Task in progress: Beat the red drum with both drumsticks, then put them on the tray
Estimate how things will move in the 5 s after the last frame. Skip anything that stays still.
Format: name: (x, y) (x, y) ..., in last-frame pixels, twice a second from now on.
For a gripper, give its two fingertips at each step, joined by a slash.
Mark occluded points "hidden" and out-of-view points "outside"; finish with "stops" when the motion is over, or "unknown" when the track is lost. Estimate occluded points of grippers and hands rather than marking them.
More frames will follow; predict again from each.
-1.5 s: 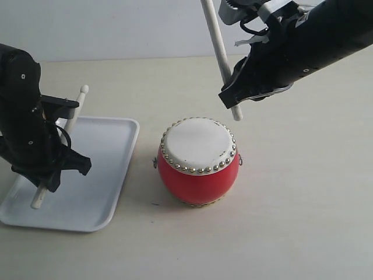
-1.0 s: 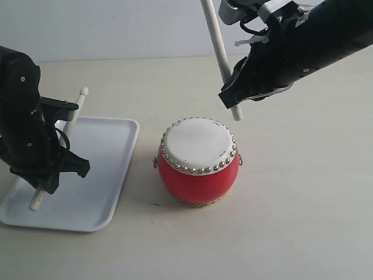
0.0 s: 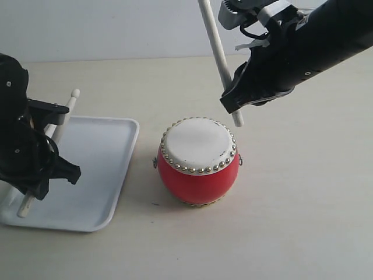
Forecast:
wooden drumstick: (48, 154) (50, 148) (51, 142) (52, 143) (52, 152) (59, 156) (61, 163) (62, 167) stops
wooden drumstick: (217, 47) (217, 47) (216, 48) (216, 48) (216, 48) (215, 48) (215, 47) (206, 49) (182, 53) (158, 57) (146, 68)
robot's left gripper: (34, 194)/(45, 197) (39, 185)/(49, 188) (40, 180)/(50, 183) (42, 183)/(52, 185) (40, 192)/(50, 194) (46, 191)/(56, 194) (43, 189)/(60, 193) (35, 159)/(68, 165) (78, 89)/(112, 92) (67, 45)/(104, 47) (40, 83)/(72, 89)
robot's right gripper: (225, 103)/(232, 97) (225, 105)/(232, 100) (225, 105)/(232, 100) (225, 105)/(232, 100) (225, 105)/(232, 100) (223, 105)/(231, 100) (223, 105)/(230, 100) (214, 100)/(221, 95) (173, 121)/(180, 117) (151, 117)/(156, 114) (146, 124)/(151, 120)

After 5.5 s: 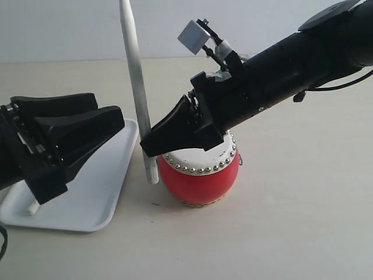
wooden drumstick: (138, 87) (134, 90) (133, 94) (133, 94) (133, 95) (131, 98) (105, 112) (101, 108) (102, 127) (99, 144) (95, 152)
robot's left gripper: (93, 99)/(120, 114) (116, 98)/(141, 112) (127, 101)/(152, 113) (128, 108)/(153, 119) (135, 120)/(144, 124) (129, 119)/(151, 127) (138, 123)/(145, 126) (121, 120)/(130, 121) (92, 122)/(102, 124) (98, 155)/(107, 156) (101, 163)/(109, 165)
robot's right gripper: (142, 150)/(144, 145) (139, 154)/(140, 147) (140, 160)/(141, 153) (139, 162)/(140, 155) (140, 163)/(140, 157) (136, 168)/(137, 161) (120, 186)/(120, 177) (120, 181)/(130, 146) (170, 136)/(196, 107) (181, 140)/(208, 113) (181, 140)/(208, 112)

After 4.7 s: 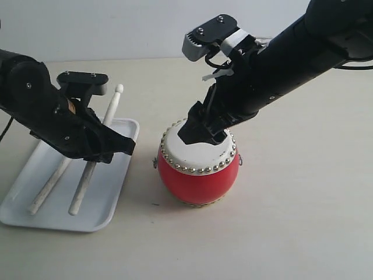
wooden drumstick: (96, 150) (94, 154) (94, 154) (94, 153) (94, 153) (101, 167) (102, 170) (105, 171) stops
robot's left gripper: (104, 159)/(112, 160) (101, 165)/(108, 166) (102, 162)/(109, 163) (99, 169)/(106, 170) (101, 161)/(109, 162) (96, 160)/(114, 163) (91, 148)/(119, 153) (76, 118)/(76, 118) outside outside outside
robot's right gripper: (181, 140)/(208, 112) (181, 140)/(208, 112) (181, 138)/(208, 111) (181, 138)/(208, 110) (181, 138)/(208, 110) (181, 138)/(208, 110) (181, 138)/(208, 110) (192, 109)/(200, 102) (283, 26)/(284, 25) outside outside

